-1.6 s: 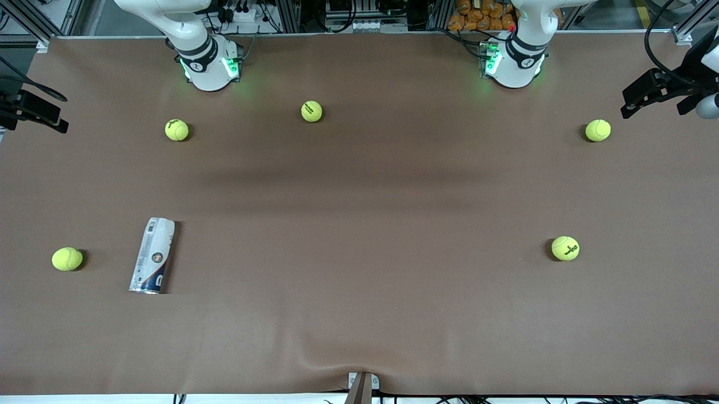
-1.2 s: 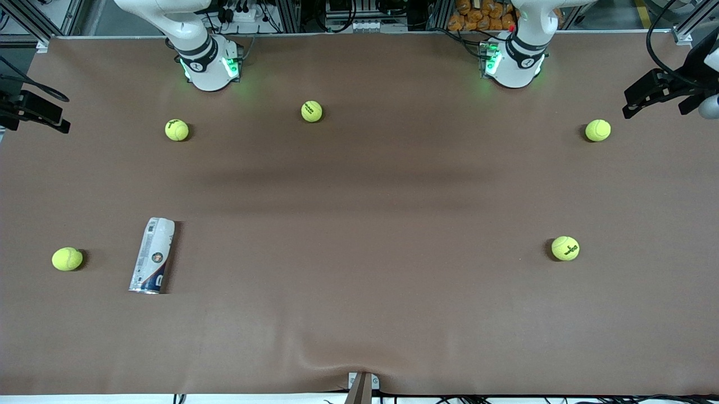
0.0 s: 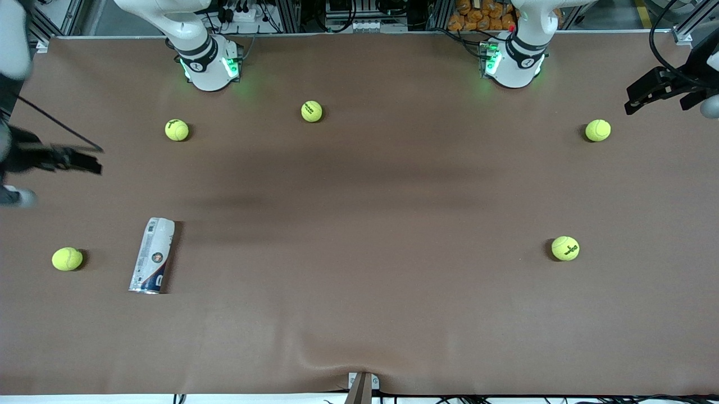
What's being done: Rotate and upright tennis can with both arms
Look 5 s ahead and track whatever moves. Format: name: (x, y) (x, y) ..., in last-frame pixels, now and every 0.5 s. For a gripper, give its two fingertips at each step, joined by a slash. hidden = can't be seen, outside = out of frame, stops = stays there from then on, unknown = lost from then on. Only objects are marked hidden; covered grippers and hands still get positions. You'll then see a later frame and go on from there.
tennis ball can: (153, 256) (153, 256) (153, 256) (152, 256) (151, 256) (154, 258) (160, 262) (202, 258) (271, 236) (321, 228) (344, 230)
robot's right gripper: (57, 167)/(99, 170) (117, 235)/(151, 235) (129, 253)/(160, 250) (133, 255)/(162, 252) (137, 254)/(166, 251) (141, 254)/(167, 251) (150, 263)/(174, 255) (190, 267)/(212, 248) (259, 244)/(273, 216) (317, 234)/(319, 206) (337, 236)/(338, 211)

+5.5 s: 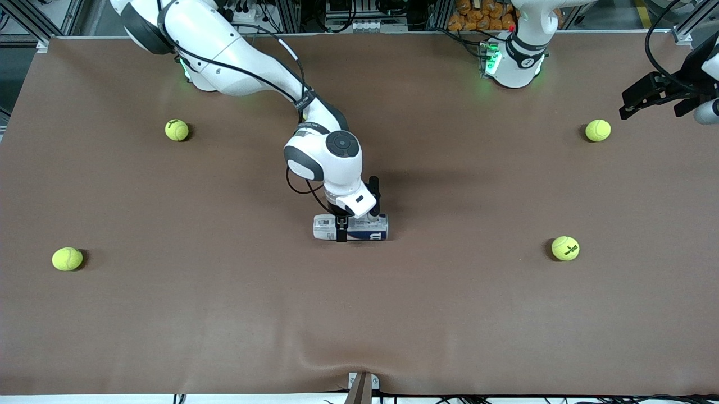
robot's left gripper: (623, 116)/(674, 112) (611, 117)/(658, 116) (555, 158)/(586, 160) (497, 212)/(517, 209) (449, 215)/(465, 211) (425, 226)/(432, 225) (409, 231)/(414, 232) (393, 230)/(396, 232) (388, 229)/(391, 230) (373, 232)/(374, 232) (375, 241)/(375, 241)
robot's right gripper: (342, 239)/(342, 214) (339, 241)/(344, 215) (308, 235)/(325, 207) (223, 224)/(255, 197) (71, 187)/(119, 172) (38, 149)/(83, 145) (41, 139)/(85, 138) (37, 128)/(81, 129) (31, 125)/(76, 127) stops

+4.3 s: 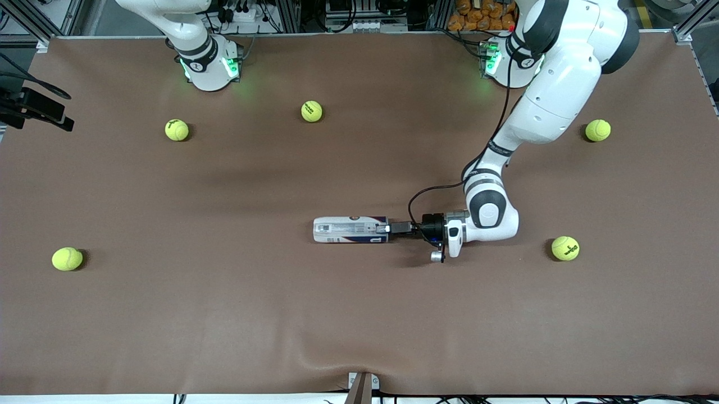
tennis ball can: (351, 229) (352, 234) (353, 238) (363, 228) (380, 211) (380, 198) (375, 188) stops
robot's left gripper: (376, 230)/(379, 231) (373, 236)/(373, 236) (378, 245)/(378, 245) (385, 227)/(385, 228) (394, 208)/(395, 209) (375, 188)/(376, 188) (361, 177)/(363, 178) (361, 180)/(363, 181) (350, 179)/(369, 181) (385, 173)/(426, 172) (502, 165)/(550, 159)

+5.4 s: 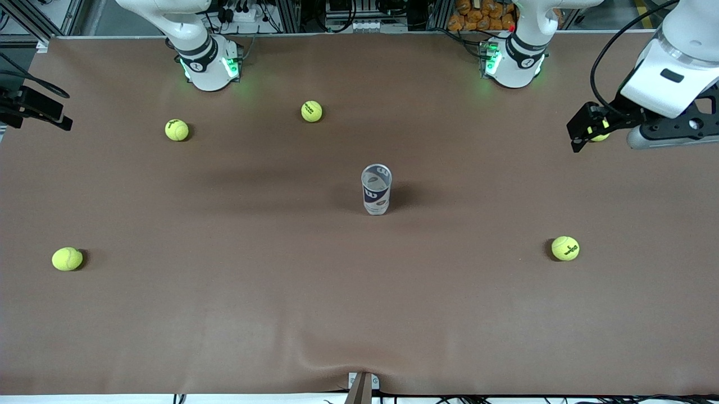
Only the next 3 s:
robot's left gripper: (575, 148)/(628, 144) (570, 145)/(622, 142) (586, 146)/(639, 143) (591, 145)/(644, 143) (595, 144)/(648, 141) (602, 144)/(655, 140) (619, 145)/(672, 144)

